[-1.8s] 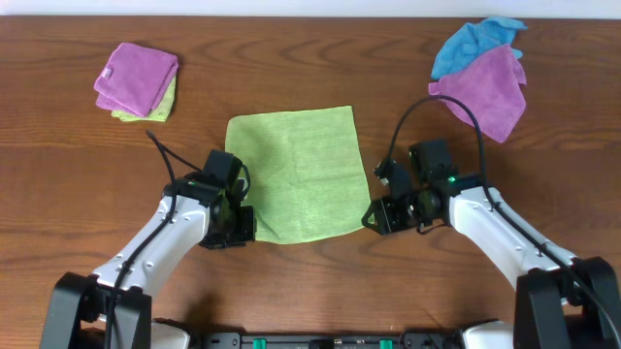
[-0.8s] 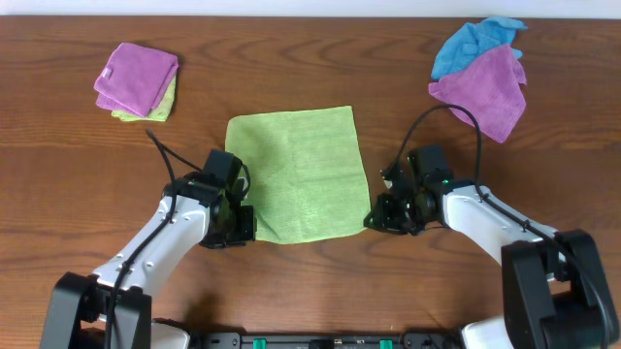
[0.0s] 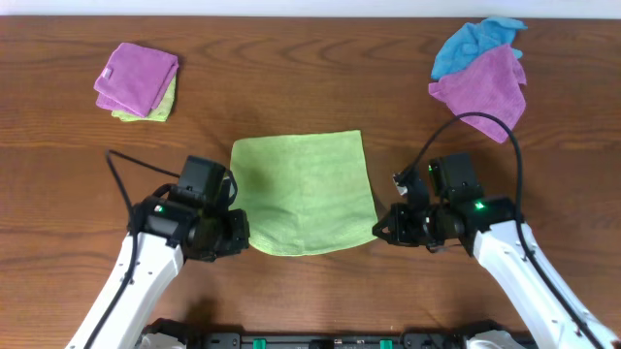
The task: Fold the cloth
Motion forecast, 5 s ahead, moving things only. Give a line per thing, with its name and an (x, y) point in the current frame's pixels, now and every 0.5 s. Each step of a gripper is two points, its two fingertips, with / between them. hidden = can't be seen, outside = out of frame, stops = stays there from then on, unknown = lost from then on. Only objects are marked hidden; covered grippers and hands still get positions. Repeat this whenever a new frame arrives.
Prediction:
green cloth: (304, 192) (299, 179) (297, 168) (298, 159) (297, 164) (297, 164) (297, 164) (297, 164) (297, 167) (297, 171) (297, 174)
robot's left gripper: (246, 238)/(247, 238) (239, 208)/(240, 207) (232, 164)/(233, 163) (240, 149)/(241, 149) (239, 175)/(240, 175) (230, 180)/(246, 173) (237, 150)/(238, 150) (242, 167)/(243, 167) (243, 172)/(243, 172) stops
robot's right gripper: (375, 231)/(375, 231) (364, 183)/(364, 183) (351, 137)/(351, 137) (359, 135)/(359, 135) (358, 152)/(358, 152) (345, 149)/(368, 156) (357, 134)/(357, 134) (361, 138)/(361, 138) (354, 155)/(354, 155) (357, 183)/(357, 183) (351, 168)/(377, 168)

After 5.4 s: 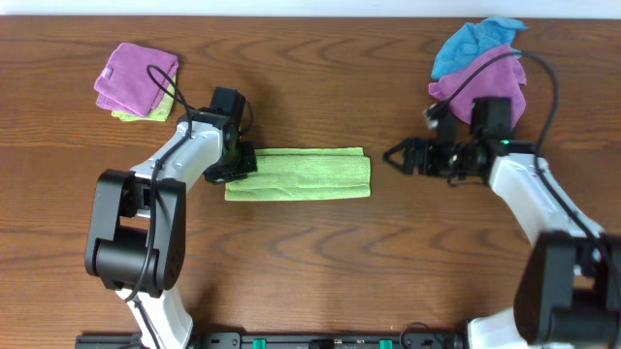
green cloth: (297, 174) (297, 174) (297, 174) (298, 175) (305, 179) (357, 174) (343, 174) (335, 178) (330, 183) stops
robot's left gripper: (243, 174)/(244, 174) (243, 174)/(244, 174) (243, 174)/(244, 174) (243, 174)/(244, 174) (242, 163)/(243, 163) (205, 153)/(206, 153) (184, 194)/(185, 194) (185, 195)/(187, 195) (185, 195)/(187, 195) (185, 194)/(188, 194) (192, 181)/(204, 180)
robot's right gripper: (383, 159)/(406, 162) (348, 173)/(367, 175) (347, 169)/(365, 174) (345, 169)/(360, 174) (355, 180)/(355, 180) (417, 157)/(417, 157) (355, 155)/(355, 155) (331, 169)/(331, 169) (328, 179)/(328, 179) (301, 187)/(321, 179) (308, 179)/(308, 179)

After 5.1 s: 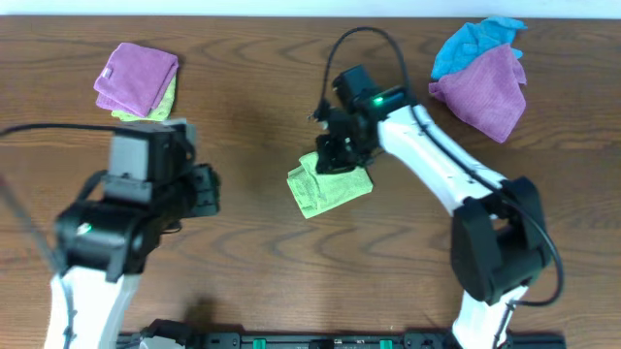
green cloth: (330, 180) (331, 179) (332, 178) (330, 181) (323, 189) (282, 121) (188, 40) (133, 48) (128, 44) (139, 56) (138, 64)
robot's left gripper: (203, 181)/(224, 180) (261, 188)/(292, 181) (288, 201)/(313, 191) (297, 201)/(317, 192) (310, 211)/(310, 211) (289, 116)/(289, 116) (167, 54)/(167, 53) (144, 47)/(144, 46) (135, 34)/(136, 34) (155, 62)/(155, 62) (132, 86)/(137, 83)
robot's right gripper: (319, 170)/(319, 170) (361, 154)/(361, 154) (367, 161)/(367, 161) (354, 165)/(354, 165) (346, 169)/(346, 169) (370, 163)/(370, 163) (376, 156)/(376, 156) (378, 166)/(378, 166) (373, 172)/(373, 172) (367, 175)/(367, 175) (366, 172)/(366, 172)

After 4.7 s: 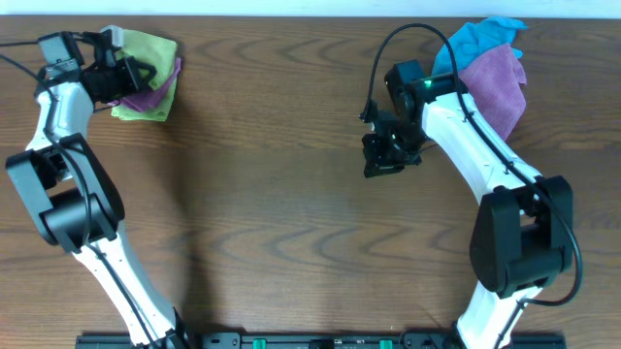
robot's left gripper: (152, 70)/(152, 70) (127, 99)/(149, 83) (126, 112)/(146, 88) (113, 111)/(153, 95) (160, 184)/(217, 205) (177, 246)/(228, 270) (177, 246)/(228, 269) (168, 232)/(223, 259) (190, 210)/(237, 235) (191, 215)/(237, 234) (185, 222)/(230, 232)
robot's right gripper: (367, 174)/(367, 174) (363, 173)/(363, 173) (356, 176)/(356, 176) (364, 172)/(364, 172) (427, 198)/(427, 198) (439, 269)/(487, 244) (436, 271)/(493, 241) stops

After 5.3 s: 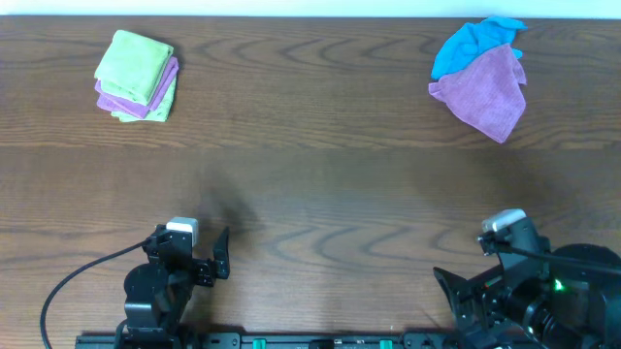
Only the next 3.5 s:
robot's right gripper: (436, 271)/(493, 241) (436, 271)/(493, 241) (469, 261)/(537, 242) (455, 241)/(517, 231) (430, 249)/(482, 239) (424, 253)/(473, 244) stops

